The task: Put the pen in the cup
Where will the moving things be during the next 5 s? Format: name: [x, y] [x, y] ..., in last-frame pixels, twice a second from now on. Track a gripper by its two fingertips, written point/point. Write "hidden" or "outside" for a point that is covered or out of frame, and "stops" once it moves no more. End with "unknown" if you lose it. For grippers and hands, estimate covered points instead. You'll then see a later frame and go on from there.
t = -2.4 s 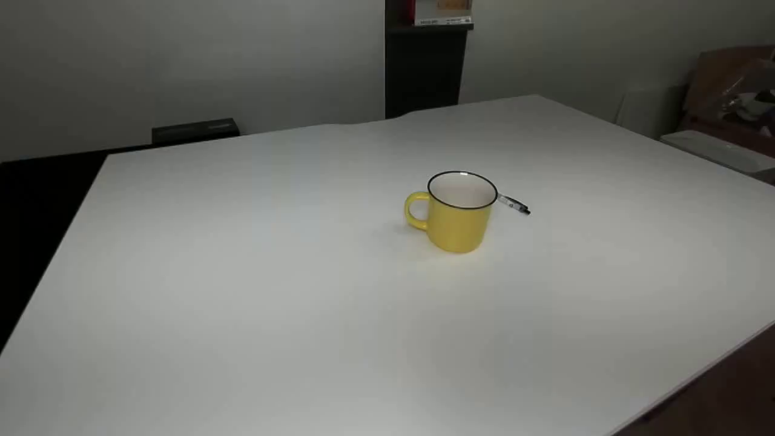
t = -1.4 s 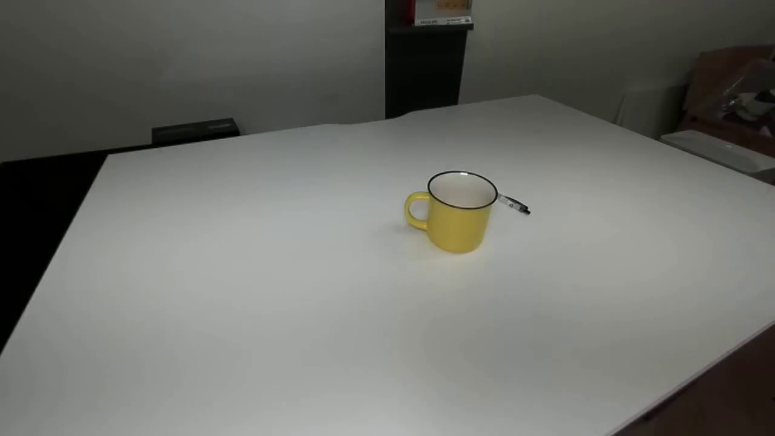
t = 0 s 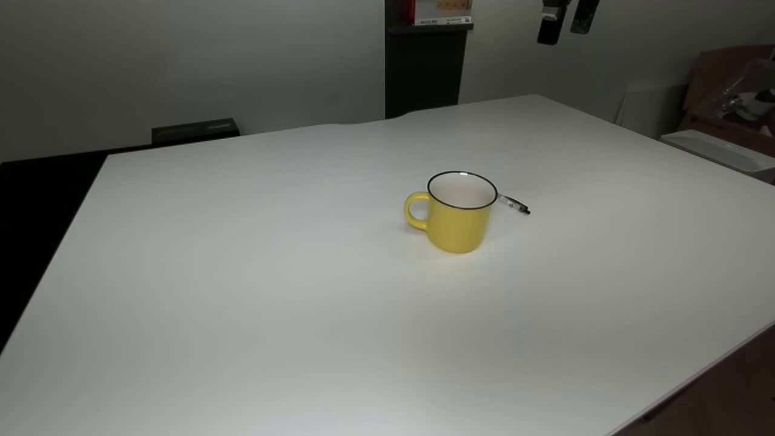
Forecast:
gripper: [576, 32]/[547, 42] [561, 29]/[532, 46] [536, 79]/[505, 96] [519, 124]/[489, 140] [507, 158]/[478, 174] [503, 170]/[475, 186] [503, 175]/[475, 191] [499, 183]/[482, 193] [494, 188]/[491, 190] [493, 187]/[493, 188] [495, 182]/[483, 189]

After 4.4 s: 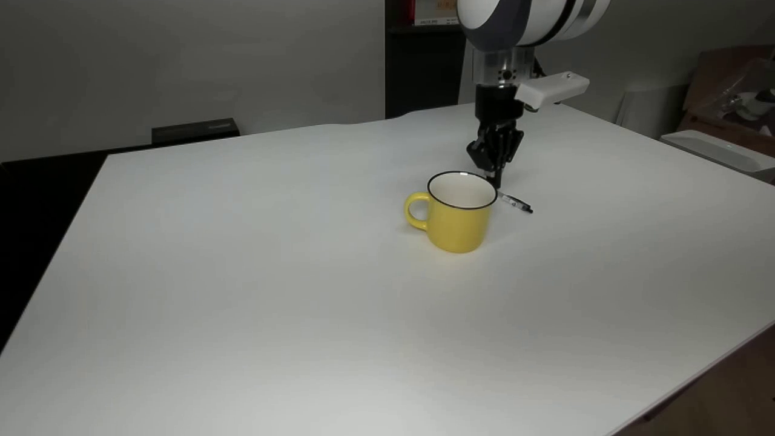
black and white pen: [499, 195] [499, 195] [499, 195] [499, 195] [494, 191] [479, 164] [508, 119] [541, 73] [542, 70] [518, 105] [504, 136]
gripper: [493, 188]/[493, 188] [494, 184]/[485, 188] [506, 185]/[482, 198] [534, 219]/[512, 233] [519, 201]/[512, 205] [502, 171]/[496, 174] [523, 155]/[517, 158] [582, 59]/[575, 60] [585, 48]/[578, 48] [553, 90]/[546, 90] [538, 121]/[531, 122]

